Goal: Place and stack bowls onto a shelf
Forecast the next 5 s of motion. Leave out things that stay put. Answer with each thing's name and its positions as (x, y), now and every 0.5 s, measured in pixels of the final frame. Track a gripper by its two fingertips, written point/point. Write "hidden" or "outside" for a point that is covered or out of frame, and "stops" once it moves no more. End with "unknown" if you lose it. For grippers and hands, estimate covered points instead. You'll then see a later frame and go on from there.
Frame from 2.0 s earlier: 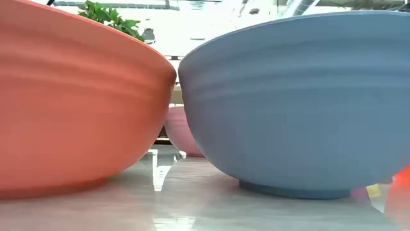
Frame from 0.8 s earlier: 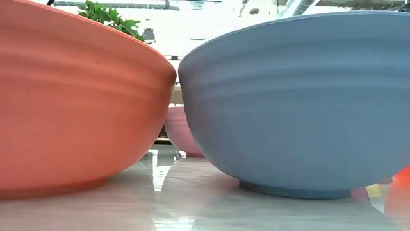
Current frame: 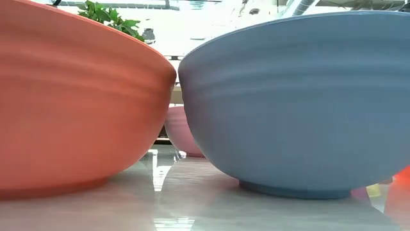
pink bowl: (200, 130) (200, 130) (200, 130) (200, 130) (200, 130) (200, 130) (193, 130) (191, 130) (195, 130) (197, 64) (254, 48)
left gripper: outside outside outside outside (108, 14)/(110, 20) (111, 23)/(108, 29) (104, 31)/(98, 37) (97, 36)/(90, 41) (93, 38)/(86, 43) (92, 40)/(84, 45) (87, 47)/(79, 51)
right gripper: outside outside outside outside (247, 83)/(272, 90) (231, 102)/(256, 110) (219, 113)/(241, 120) (217, 116)/(230, 122) (222, 117)/(228, 120) (226, 66)/(230, 69) (280, 45)/(285, 47)

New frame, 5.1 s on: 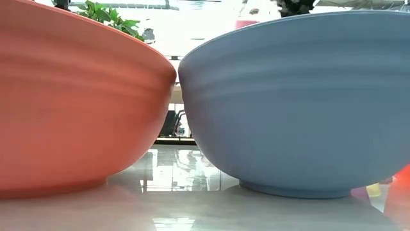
right gripper: (293, 42)/(297, 44) (290, 58)/(294, 60) (287, 68)/(294, 70) (285, 69)/(298, 72) (282, 62)/(303, 65) (292, 55)/(316, 58) (315, 75)/(340, 78) (333, 109)/(359, 112) (343, 138)/(365, 141) (349, 148)/(360, 150) (347, 130)/(351, 133)

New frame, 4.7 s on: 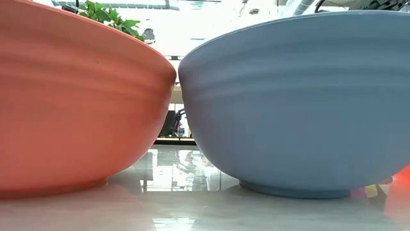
yellow bowl: hidden hidden hidden (201, 30) (180, 61) (178, 72) stops
right gripper: (352, 148)/(357, 150) (343, 119)/(347, 121) (272, 57)/(276, 60) (216, 35)/(221, 38) (196, 63)/(200, 66) (193, 71)/(203, 74) (202, 62)/(220, 66) (236, 47)/(256, 51) (289, 67)/(312, 71) (315, 109)/(337, 112) (319, 134)/(340, 137)

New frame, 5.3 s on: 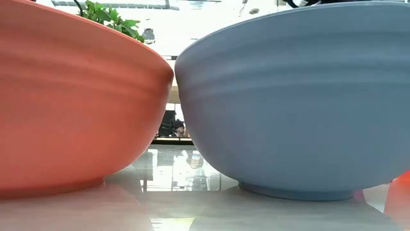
magenta bowl: hidden hidden hidden hidden (195, 6) (190, 34) hidden hidden hidden hidden hidden
right gripper: (317, 142)/(336, 145) (320, 146)/(327, 149) (311, 116)/(316, 119) (301, 83)/(306, 86) (241, 36)/(246, 39) (205, 45)/(209, 47) (197, 65)/(202, 68) (196, 68)/(202, 71) (196, 68)/(206, 71) (193, 68)/(208, 71) (192, 68)/(209, 70)

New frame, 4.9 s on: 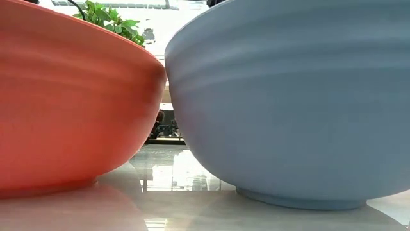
right gripper: (192, 68)/(209, 71) (193, 66)/(210, 70) (203, 58)/(222, 62) outside outside outside outside outside outside outside (228, 10)/(233, 12)

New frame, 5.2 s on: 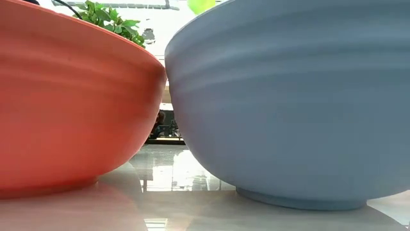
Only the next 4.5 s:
lime green bowl: (209, 3) (193, 37) hidden hidden hidden hidden hidden hidden hidden hidden
right gripper: (228, 10)/(233, 12) (209, 42)/(214, 44) (204, 53)/(209, 56) (199, 64)/(204, 67) (200, 62)/(210, 65) (201, 59)/(216, 63) (202, 58)/(220, 62) outside outside outside

